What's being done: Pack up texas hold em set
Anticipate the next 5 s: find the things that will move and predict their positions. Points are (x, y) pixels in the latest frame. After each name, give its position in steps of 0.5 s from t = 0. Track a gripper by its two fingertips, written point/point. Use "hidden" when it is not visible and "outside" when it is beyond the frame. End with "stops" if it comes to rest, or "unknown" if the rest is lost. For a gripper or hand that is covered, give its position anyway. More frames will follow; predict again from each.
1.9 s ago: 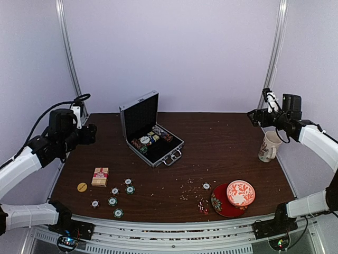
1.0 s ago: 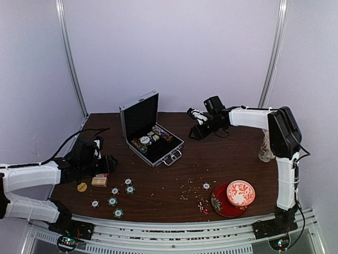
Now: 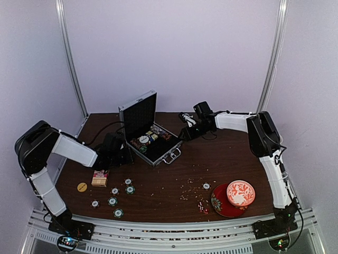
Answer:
aluminium poker case: (149, 129) (151, 131) (153, 134) (153, 134) (157, 133) (161, 133) (163, 132) (163, 133) (164, 136) (166, 140) (169, 142)
left gripper: (133, 161)/(134, 156) (134, 160)/(135, 156) (128, 159)/(129, 152) (124, 160)/(125, 154) (130, 158)/(131, 152) (137, 156)/(137, 150) (141, 155)/(140, 149) (141, 155)/(141, 149) (141, 156)/(142, 149) (141, 158)/(143, 151) (142, 165)/(145, 157)
right gripper: (178, 137)/(184, 141) (180, 141)/(186, 145) (184, 146)/(191, 149) (183, 140)/(190, 143) (188, 145)/(195, 147) (193, 150)/(200, 152) (196, 149)/(202, 152) (194, 145)/(200, 148) (191, 156)/(197, 161) (189, 167)/(198, 173) (191, 170)/(200, 175)

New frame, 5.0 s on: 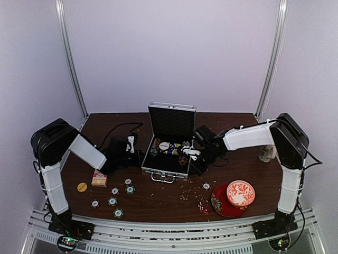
red and tan card box: (100, 177) (100, 177) (100, 177) (100, 177) (100, 177) (100, 177) (110, 166) (143, 150) (171, 149) (173, 159) (173, 163)
left gripper: (142, 165)/(145, 157) (147, 166)/(149, 158) (132, 146)/(135, 140) (88, 166)/(114, 169) (87, 173)/(110, 176) (91, 175)/(109, 177) (101, 162)/(118, 166) (135, 154)/(145, 149) (162, 157)/(166, 144) (168, 165)/(169, 153) (169, 168)/(170, 158)
right gripper: (191, 170)/(200, 175) (198, 170)/(208, 174) (207, 160)/(222, 165) (213, 159)/(229, 165) (213, 159)/(229, 165) (213, 162)/(229, 167) (213, 163)/(228, 168) (212, 165)/(227, 170) (212, 167)/(227, 170) stops

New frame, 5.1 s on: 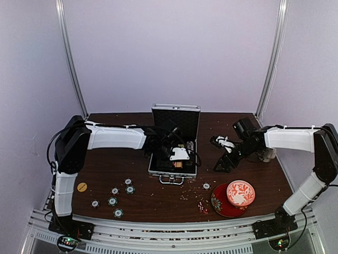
left gripper: (169, 169)/(170, 158) (169, 169)/(170, 157) (169, 169)/(170, 156) (167, 154)/(169, 146) (167, 156)/(169, 150) (167, 161)/(169, 156) (167, 163)/(169, 158) (140, 162)/(144, 160) (103, 162)/(110, 163) (72, 179)/(91, 176) (73, 190)/(88, 185)

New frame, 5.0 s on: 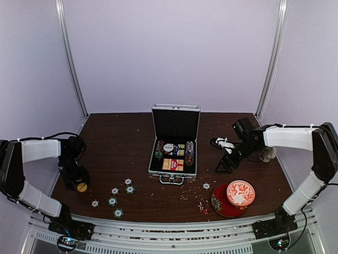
yellow big blind button: (82, 187) (84, 186) (100, 181) (138, 161) (167, 161) (172, 163) stops
left gripper: (73, 190)/(88, 185) (78, 188)/(89, 184) (93, 181)/(105, 179) (132, 160)/(144, 160) (162, 159)/(173, 160) (167, 162)/(178, 163) (166, 163)/(177, 165) (144, 165)/(151, 160) (132, 150)/(138, 142) (122, 134)/(128, 124) (120, 133)/(125, 123)
right gripper: (215, 171)/(230, 173) (215, 171)/(230, 173) (215, 171)/(230, 174) (215, 171)/(230, 174) (215, 172)/(230, 175) (215, 173)/(230, 175) (215, 170)/(230, 172) (205, 176)/(221, 177) (201, 189)/(213, 190) (199, 202)/(207, 204) (198, 203)/(202, 205)

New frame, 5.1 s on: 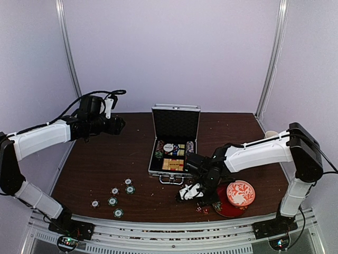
red die: (199, 204) (198, 203) hidden hidden hidden (181, 157) (181, 157) (181, 157) (181, 157) (181, 157) hidden
right gripper: (198, 203)/(202, 205) (192, 188)/(197, 190) (182, 153)/(187, 155) (179, 154)/(183, 156) (178, 154)/(184, 156) (188, 157)/(194, 158) (198, 200)/(205, 203) (197, 209)/(203, 212) (191, 186)/(196, 189) (184, 159)/(188, 161) (179, 150)/(184, 152)

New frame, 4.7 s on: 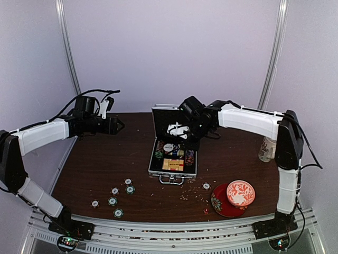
left gripper: (118, 132)/(125, 125) (119, 133)/(125, 126) (119, 133)/(125, 127) (119, 133)/(126, 127) (120, 133)/(128, 126) (123, 134)/(132, 126) (139, 146)/(151, 136) (144, 148)/(156, 136) (142, 147)/(155, 134) (136, 140)/(150, 128) (130, 136)/(144, 121)
right gripper: (181, 148)/(185, 150) (178, 151)/(183, 153) (175, 154)/(180, 156) (173, 157)/(179, 158) (180, 154)/(186, 156) (187, 155)/(194, 157) (201, 183)/(208, 186) (204, 205)/(210, 208) (203, 212)/(209, 215) (203, 212)/(208, 215) (196, 192)/(200, 194)

